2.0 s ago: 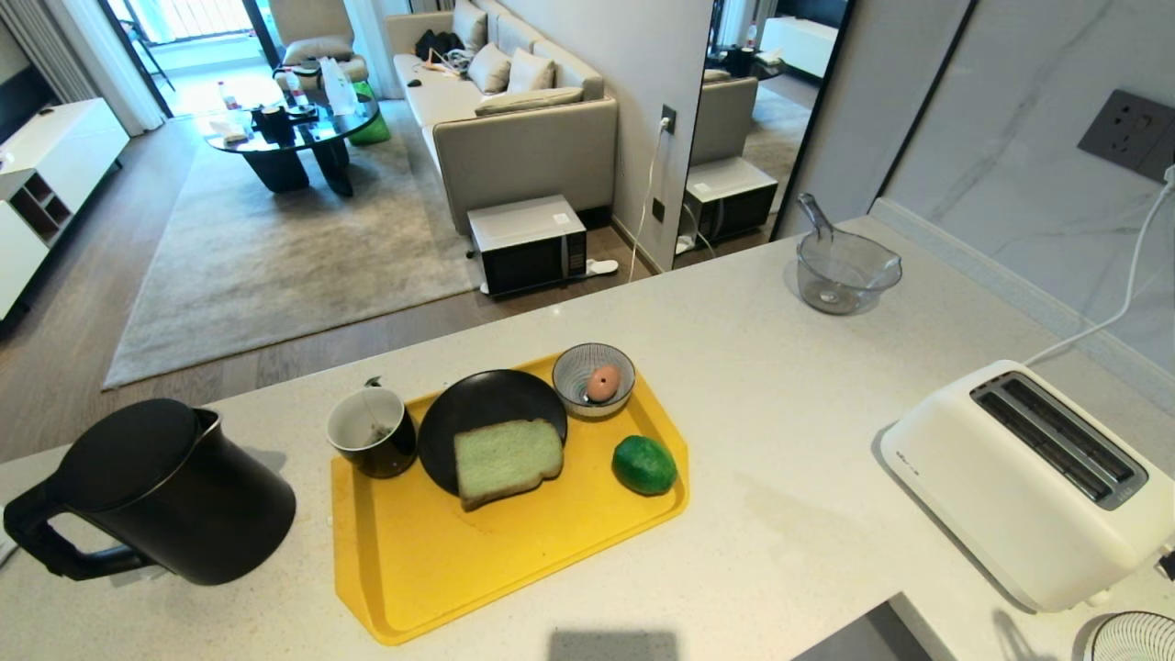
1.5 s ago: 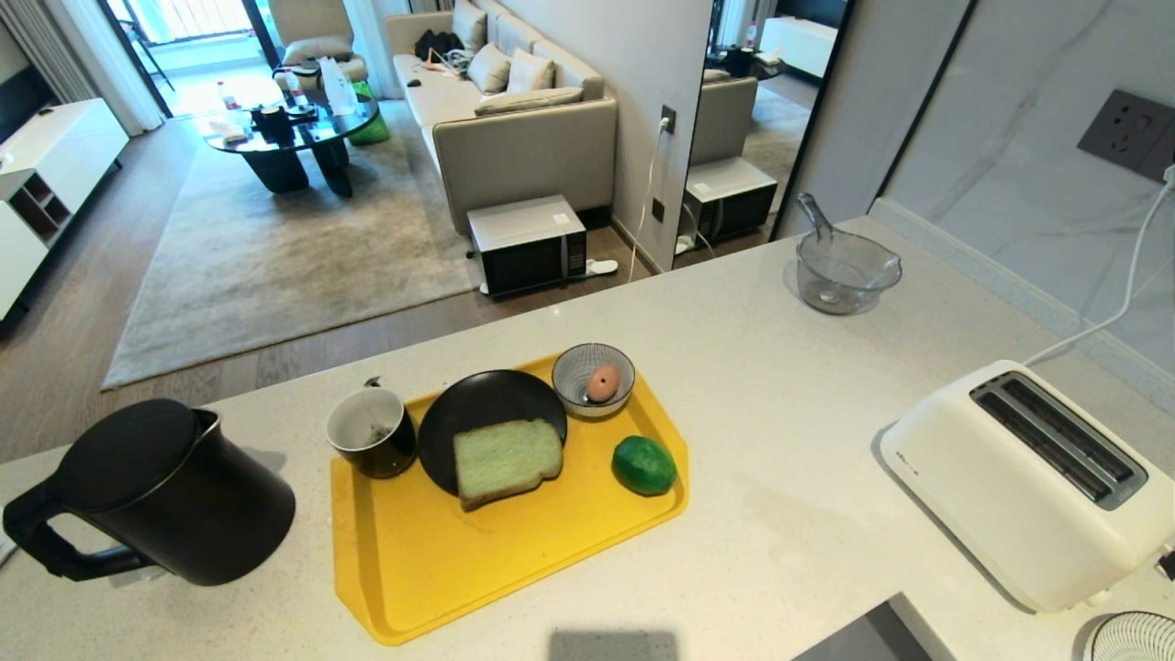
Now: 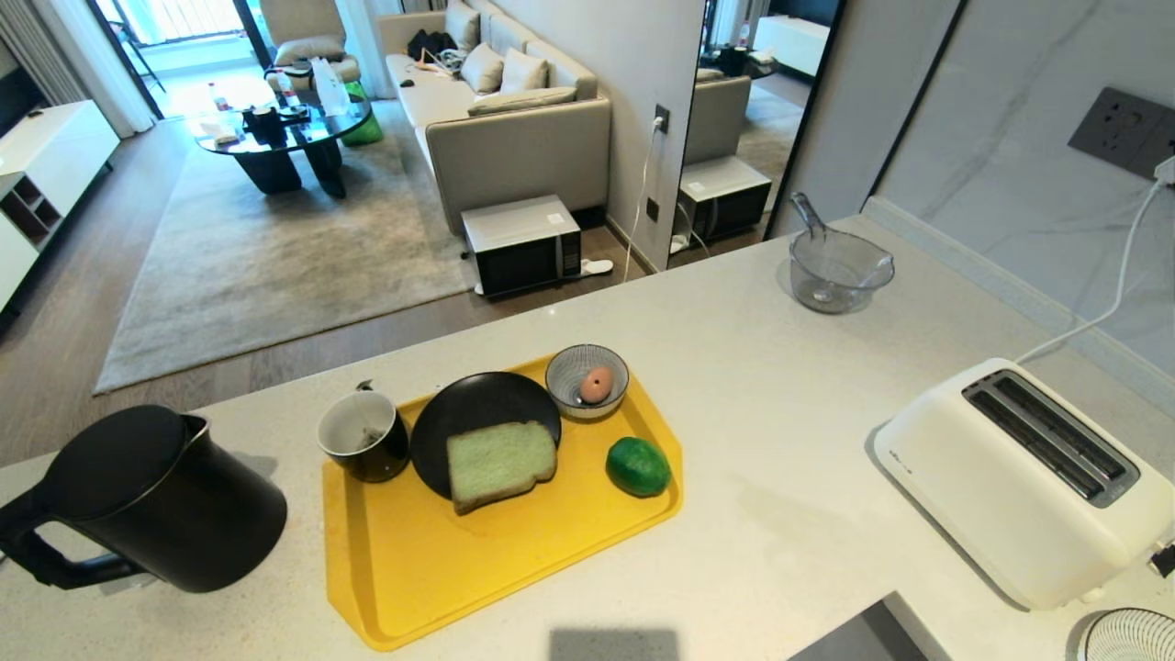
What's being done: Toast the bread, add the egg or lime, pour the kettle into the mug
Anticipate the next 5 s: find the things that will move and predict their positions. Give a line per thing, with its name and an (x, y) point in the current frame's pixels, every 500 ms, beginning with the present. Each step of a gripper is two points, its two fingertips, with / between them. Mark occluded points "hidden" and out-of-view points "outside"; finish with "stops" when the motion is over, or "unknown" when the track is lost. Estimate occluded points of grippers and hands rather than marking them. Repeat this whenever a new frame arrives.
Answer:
black electric kettle: (156, 503) (249, 458) (342, 412) (367, 400) stops
robot's left gripper: outside outside outside outside outside outside outside outside outside outside (8, 387)/(11, 387)

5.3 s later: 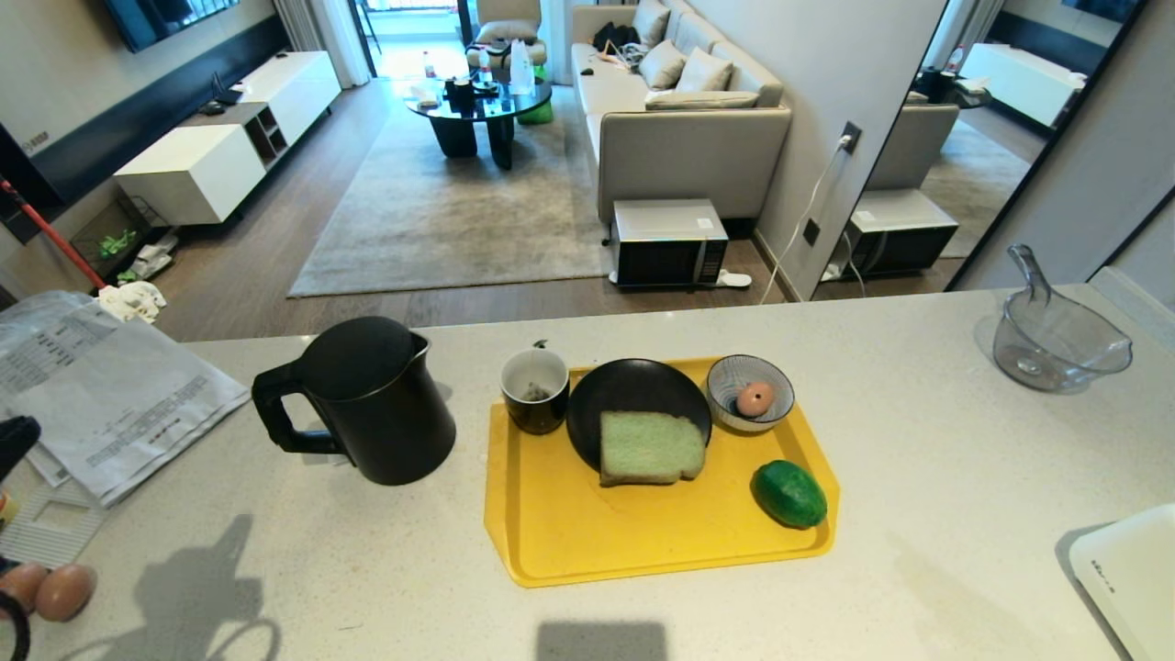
robot's left gripper: (32, 428)/(35, 428) (87, 495)/(89, 495) (131, 522)/(133, 522) (147, 515)/(149, 515) (180, 486)/(182, 486) (206, 478)/(208, 478) (196, 478)/(241, 475) (197, 456)/(262, 453) (214, 445)/(284, 444) (222, 434)/(295, 432) (236, 411)/(310, 410)

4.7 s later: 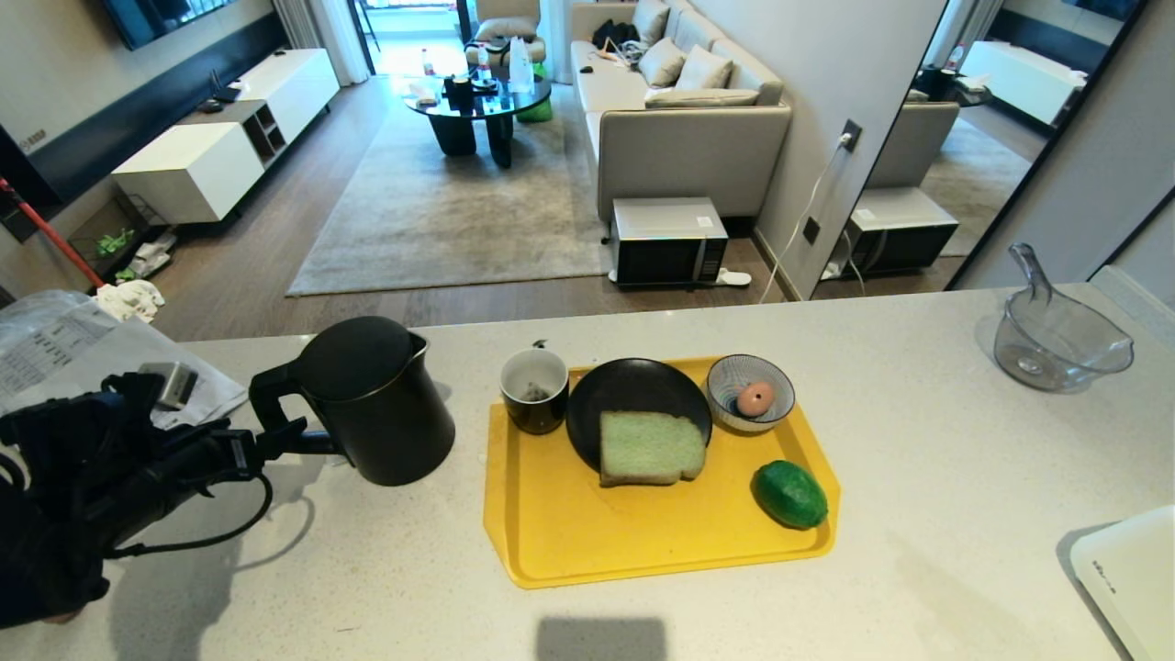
black electric kettle: (367, 400) (367, 398) (372, 394) (373, 393) (375, 399) (363, 388) (341, 364) (308, 334) (280, 310) (265, 300) (263, 301)
robot's left gripper: (227, 424)/(301, 422) (247, 400)/(319, 400) (266, 392)/(329, 392) (300, 392)/(319, 392) (299, 384)/(318, 384) (289, 369)/(309, 369) (256, 337)/(279, 336) (213, 301)/(238, 300) (181, 276)/(209, 274) (165, 266)/(195, 265) (162, 264)/(192, 263)

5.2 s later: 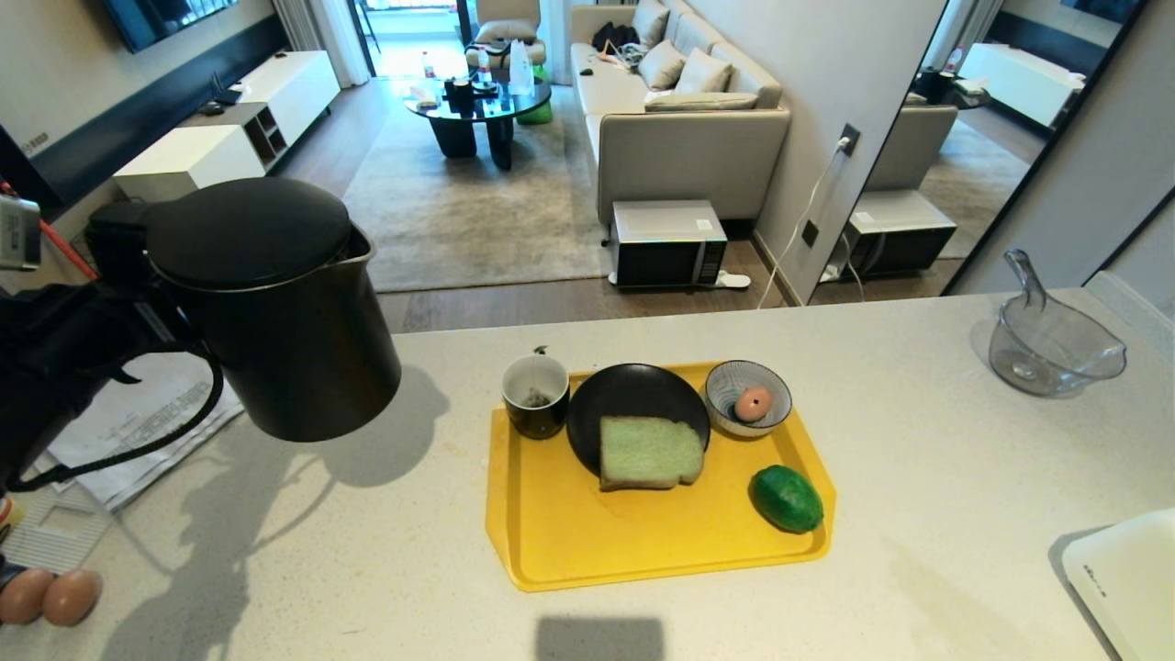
black electric kettle: (262, 301) (257, 299) (252, 296) (249, 292) (246, 289) (244, 285) (235, 283) (207, 285) (178, 287) (162, 286) (167, 278)
robot's left gripper: (162, 263)/(191, 262) (157, 262)/(187, 261) (149, 259)/(179, 258) (147, 256)/(177, 255) (144, 250)/(174, 249) (144, 251)/(174, 250) (132, 227)/(163, 226) (94, 177)/(127, 176) (45, 221)/(84, 219) (31, 239)/(70, 237) (28, 234)/(69, 235)

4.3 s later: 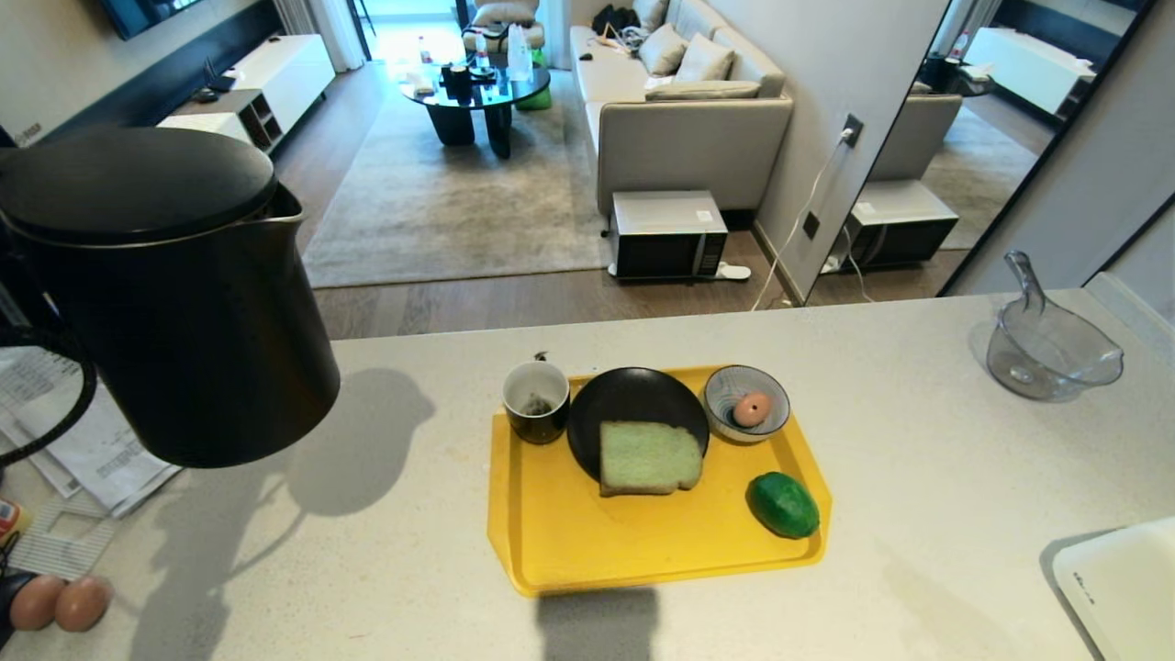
black electric kettle: (160, 288) (165, 281) (171, 273) (183, 273) (208, 289) (270, 283) (325, 269) (363, 258) (384, 250) (383, 246) (373, 248)
robot's left gripper: (32, 241)/(72, 239) (30, 238)/(70, 238) (23, 224)/(65, 225) (23, 213)/(67, 219) (59, 210)/(100, 226) (125, 190)/(162, 210) (233, 181)/(264, 199) (272, 177)/(300, 196) (284, 160)/(312, 181) (285, 155)/(311, 178) (277, 148)/(302, 174)

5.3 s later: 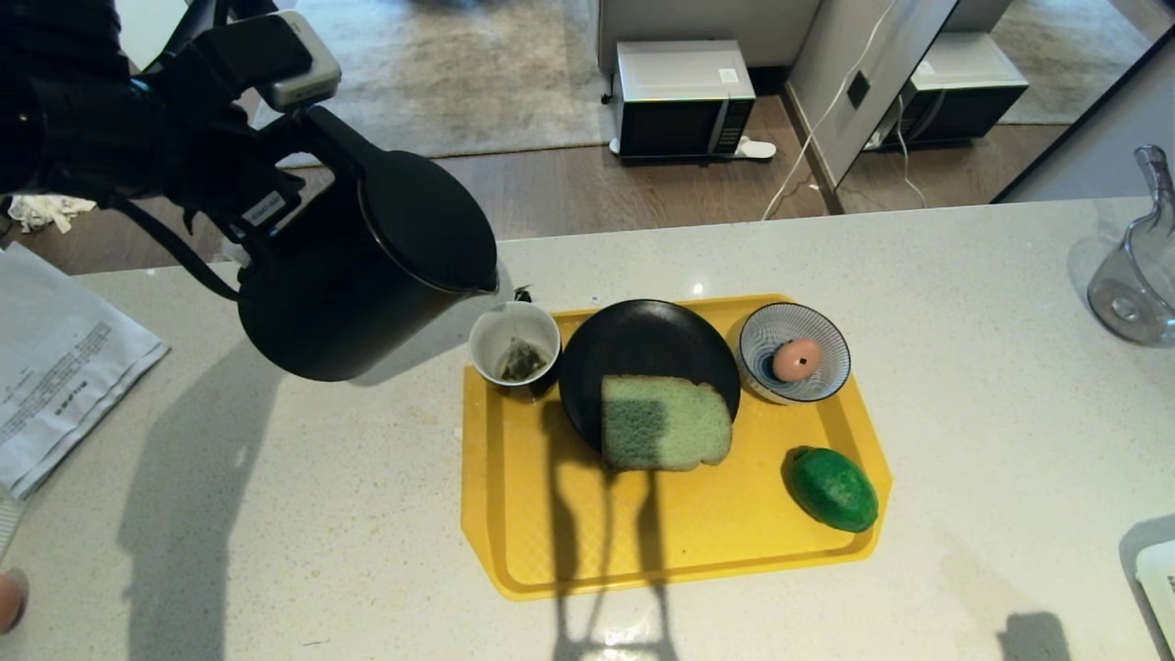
black electric kettle: (362, 252) (369, 253) (377, 255) (370, 263) (352, 277) (345, 280) (346, 277) (349, 277) (356, 274) (359, 271) (357, 263)
robot's left gripper: (271, 149)/(295, 176) (277, 140)/(299, 169) (299, 145)/(318, 174) (295, 153)/(312, 184) (284, 160)/(299, 192) (270, 154)/(284, 187) (275, 152)/(289, 185) (277, 153)/(291, 186) (283, 150)/(298, 183) (284, 147)/(299, 181) (261, 133)/(279, 168)

